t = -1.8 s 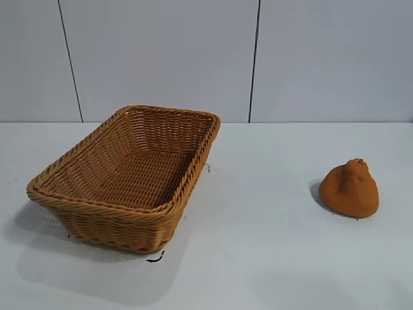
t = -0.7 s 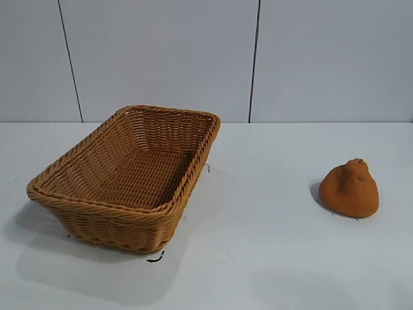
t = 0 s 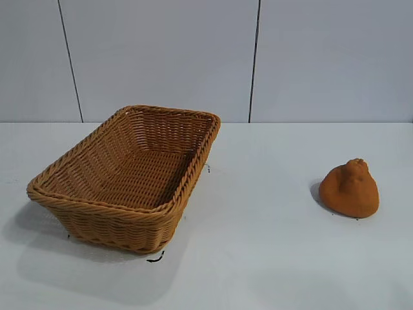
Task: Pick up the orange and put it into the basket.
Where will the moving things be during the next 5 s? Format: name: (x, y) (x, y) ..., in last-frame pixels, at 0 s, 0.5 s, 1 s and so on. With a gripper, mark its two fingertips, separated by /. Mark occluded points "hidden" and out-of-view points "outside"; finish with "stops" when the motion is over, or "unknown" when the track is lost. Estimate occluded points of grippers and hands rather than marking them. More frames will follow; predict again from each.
left gripper: outside outside outside (60, 39)/(0, 98) (103, 67)/(1, 124) (118, 81)/(21, 147) (129, 91)/(47, 168) (127, 136)/(56, 204) (121, 148)/(59, 211) (117, 156)/(61, 216) (107, 166)/(51, 226)

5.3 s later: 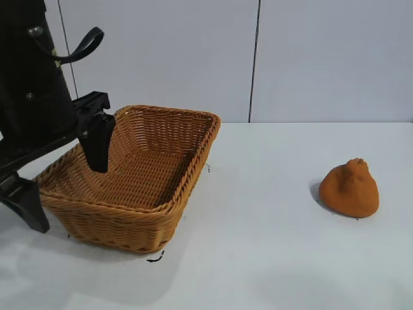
brown wicker basket: (125, 178) (125, 178) (125, 178) (125, 178) (125, 178) (127, 178) (137, 165) (154, 133) (155, 119) (137, 147) (134, 165)
left gripper: (101, 172)/(45, 231) (111, 171)/(62, 231) (115, 185)/(66, 244) (119, 204)/(75, 262) (119, 213)/(88, 261) (109, 219)/(98, 245) (107, 204)/(102, 222) (103, 155)/(97, 171) (75, 139)/(68, 150) (51, 157)/(41, 158) (53, 169)/(43, 169)

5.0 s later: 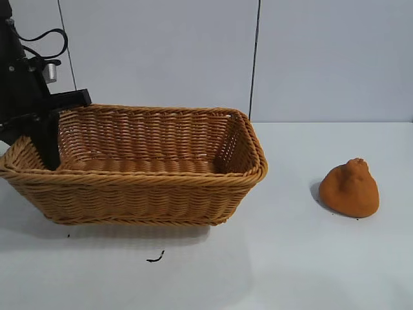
brown wicker basket: (134, 165) (147, 172) (145, 187) stops
left gripper: (53, 169)/(43, 169) (70, 181)/(60, 182) (71, 194)/(61, 194) (97, 186)/(28, 193) (79, 138)/(14, 149) (67, 76)/(3, 84) (53, 6)/(0, 41) outside outside outside outside

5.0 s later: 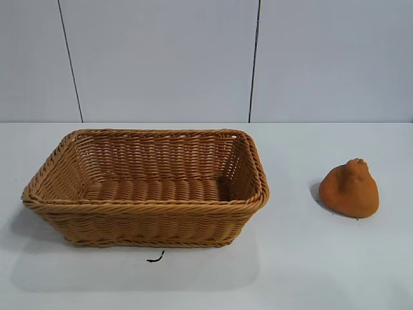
orange with knobbed top: (349, 189) (349, 189) (349, 189) (349, 189) (349, 189) (349, 189) (349, 189) (349, 189) (352, 180) (356, 171) (354, 121)
right gripper: outside outside outside outside outside outside outside (343, 170)/(404, 176) (348, 171)/(393, 172) (353, 173)/(380, 167) (353, 127)/(372, 118)

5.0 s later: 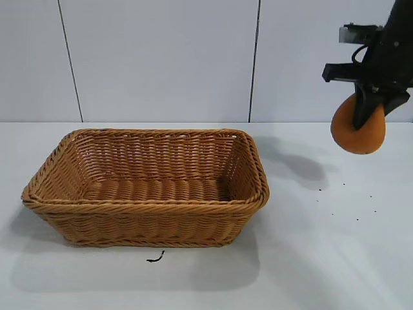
orange with knobbed top: (358, 123) (307, 102) (245, 90) (206, 120) (187, 154) (171, 181) stops
right gripper: (357, 129)/(376, 119) (306, 108)/(325, 97) (243, 98)/(262, 83) (198, 127)/(229, 111) (169, 159)/(215, 145) (154, 172)/(213, 160) (198, 107)/(253, 101) (295, 93)/(350, 94) (328, 92)/(391, 94) outside outside

